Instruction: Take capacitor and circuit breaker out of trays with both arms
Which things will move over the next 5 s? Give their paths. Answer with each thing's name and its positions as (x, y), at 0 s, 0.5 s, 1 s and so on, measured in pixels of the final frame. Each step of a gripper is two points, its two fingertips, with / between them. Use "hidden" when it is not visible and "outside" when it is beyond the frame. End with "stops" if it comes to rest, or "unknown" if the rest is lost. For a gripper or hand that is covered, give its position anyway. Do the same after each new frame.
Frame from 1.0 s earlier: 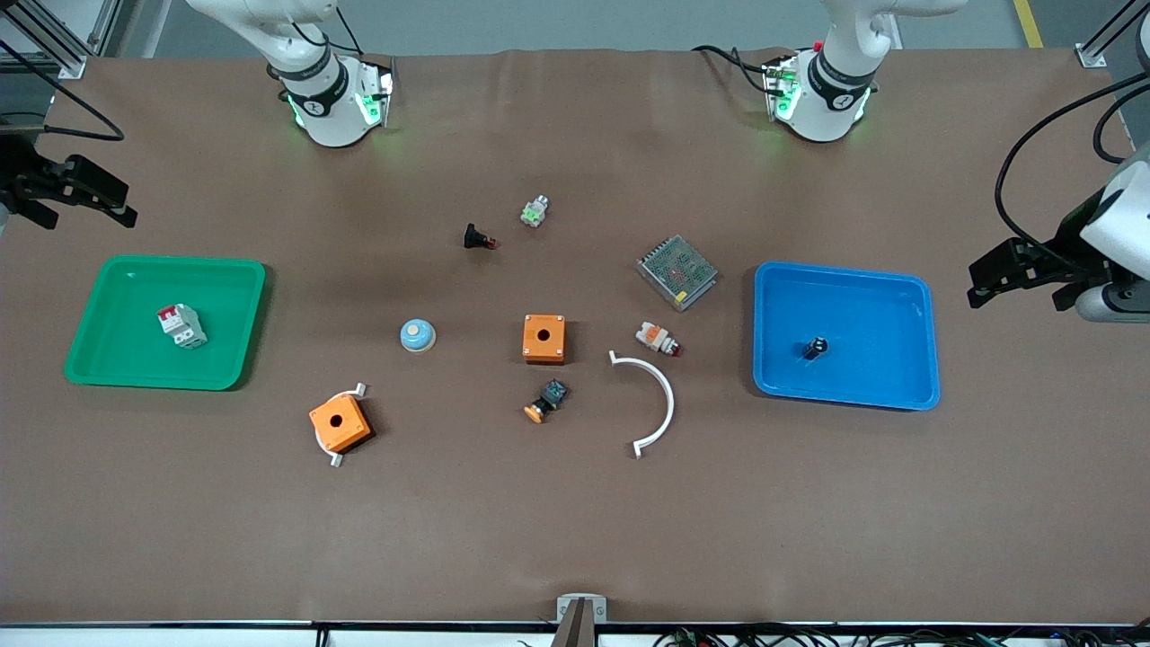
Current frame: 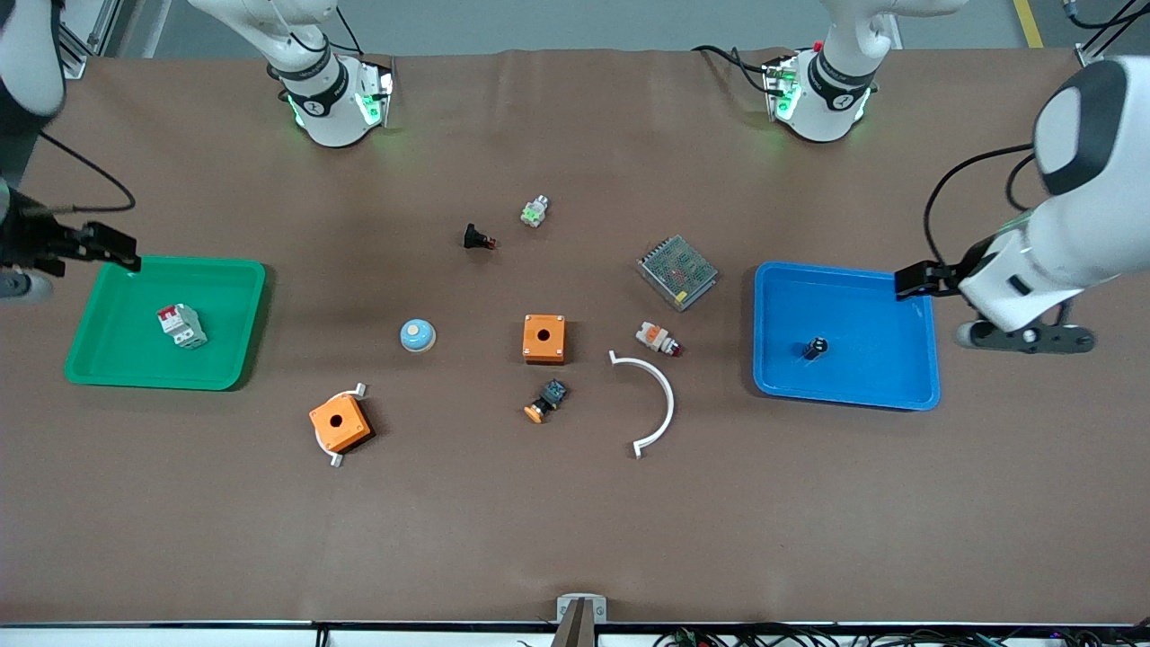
white and red circuit breaker: (181, 325) (181, 325) (181, 325) (181, 325) (181, 325) (182, 328) (183, 333) (252, 335) (356, 336) (428, 342) (450, 357)
small black capacitor: (816, 347) hidden hidden hidden hidden hidden hidden hidden hidden hidden (618, 406)
robot's left gripper: (902, 296)/(968, 300) (845, 317)/(900, 322) (805, 340)/(854, 346) (795, 344)/(836, 350) (801, 343)/(824, 346) (804, 366)/(822, 368) (707, 371)/(726, 369) (625, 383)/(642, 377) (613, 400)/(629, 394) (606, 403)/(623, 398) (599, 422)/(643, 407)
robot's right gripper: (67, 269)/(137, 264) (93, 321)/(147, 299) (130, 332)/(173, 304) (158, 332)/(196, 306) (157, 335)/(194, 312) (163, 331)/(191, 315) (170, 331)/(187, 321) (223, 335)/(247, 328) (353, 324)/(376, 322) (438, 333)/(458, 334) (451, 351)/(471, 353)

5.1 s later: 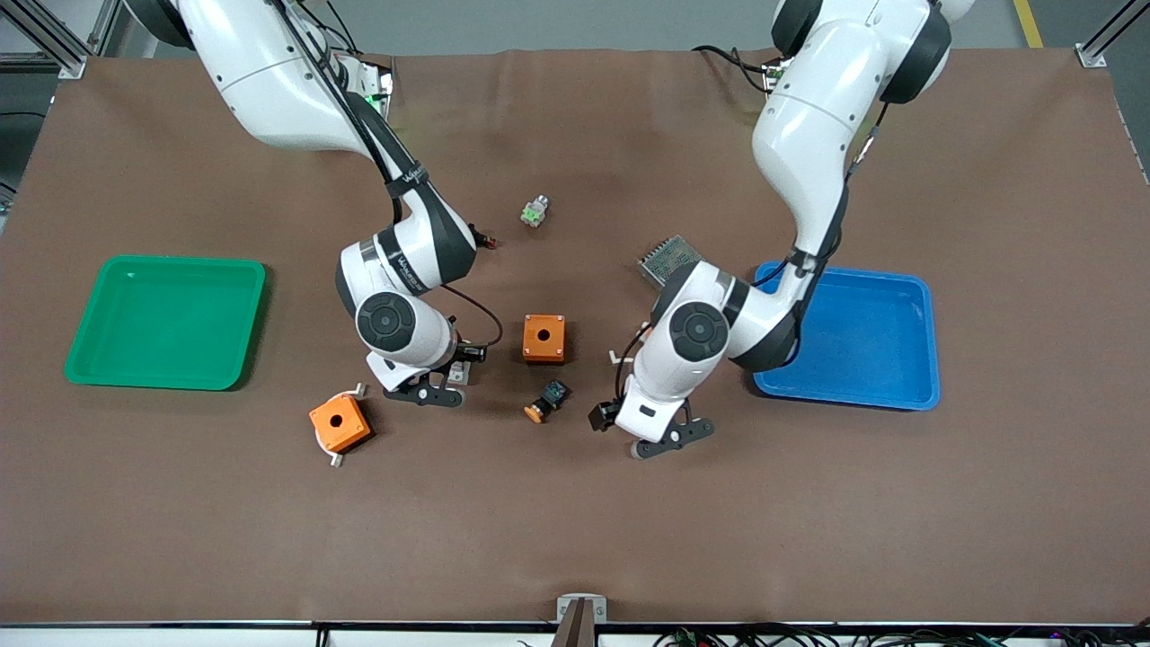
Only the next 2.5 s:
robot's left gripper: (602, 427)/(648, 411) (688, 419)/(739, 398) (826, 369)/(886, 360) (915, 319)/(982, 318) (965, 295)/(1042, 296) (972, 293)/(1051, 294)
robot's right gripper: (446, 353)/(472, 356) (425, 351)/(474, 357) (288, 324)/(347, 334) (92, 277)/(164, 279) (26, 242)/(100, 238) (32, 246)/(107, 236)

